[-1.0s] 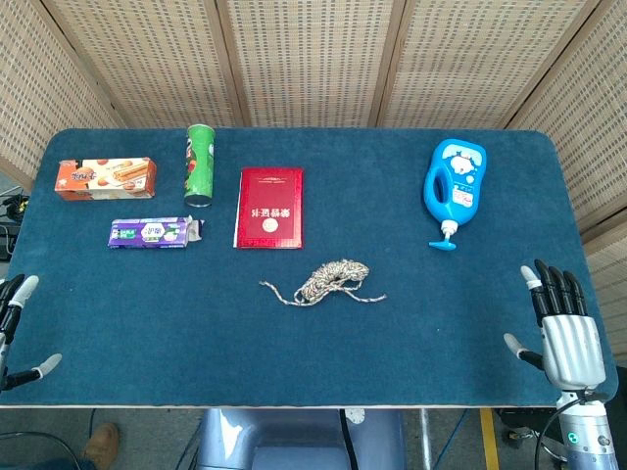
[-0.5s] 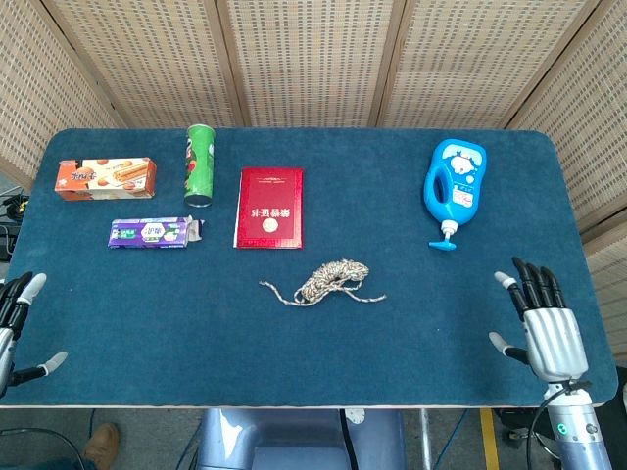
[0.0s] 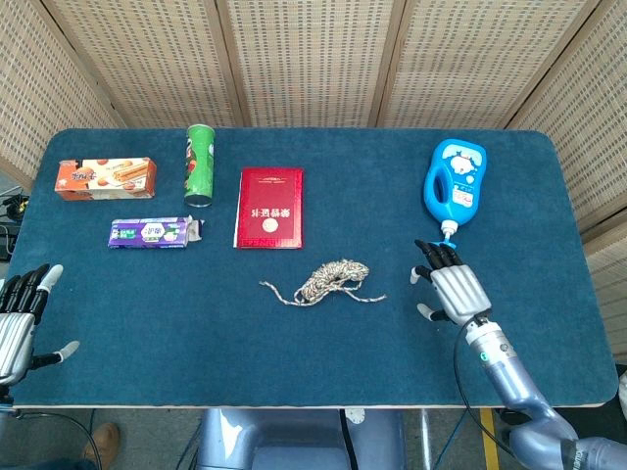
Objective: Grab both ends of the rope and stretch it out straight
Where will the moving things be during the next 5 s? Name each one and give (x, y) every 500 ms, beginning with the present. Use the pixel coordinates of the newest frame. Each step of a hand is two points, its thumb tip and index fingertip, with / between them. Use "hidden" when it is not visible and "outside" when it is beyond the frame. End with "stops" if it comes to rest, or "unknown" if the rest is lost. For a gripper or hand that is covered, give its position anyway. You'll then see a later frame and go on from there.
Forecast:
left robot hand: (78, 343)/(61, 266) (77, 340)/(59, 262) (79, 340)/(63, 263) (81, 340)/(64, 264) (82, 341)/(66, 265) (83, 341)/(68, 265) (97, 333)/(89, 262) (156, 303)/(169, 261) (224, 291)/(238, 271) (249, 288)/(258, 276) (257, 287)/(264, 280)
right robot hand: (418, 305)/(412, 282) (386, 302)/(382, 291) (377, 304)/(375, 295) (373, 304)/(372, 297) (372, 303)/(370, 297) stops

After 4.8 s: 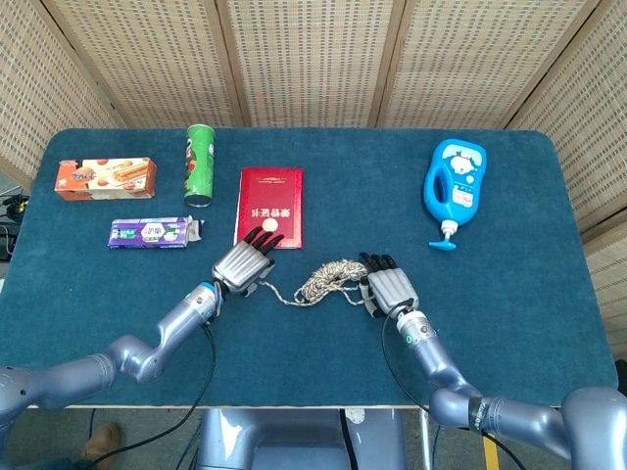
braided rope bundle: (329, 281) (329, 281) (329, 281) (329, 281) (329, 281) (327, 279) (322, 277) (317, 277) stops
left robot hand: (255, 287)/(263, 278) (261, 288)/(265, 282) (264, 288)/(268, 284) (266, 289)/(270, 285) (266, 288)/(269, 285) (255, 281)/(258, 278) (217, 267)/(220, 264) (173, 260)/(176, 257) (160, 267)/(162, 251) (143, 278)/(140, 228) (116, 283)/(105, 207)
right robot hand: (366, 303)/(366, 298) (368, 302)/(367, 297) (367, 301)/(366, 297) (365, 301)/(364, 297) (366, 300)/(365, 296) (372, 297)/(371, 293) (394, 294)/(393, 289) (417, 294)/(416, 289) (421, 296)/(418, 280) (435, 301)/(433, 255) (457, 305)/(458, 241)

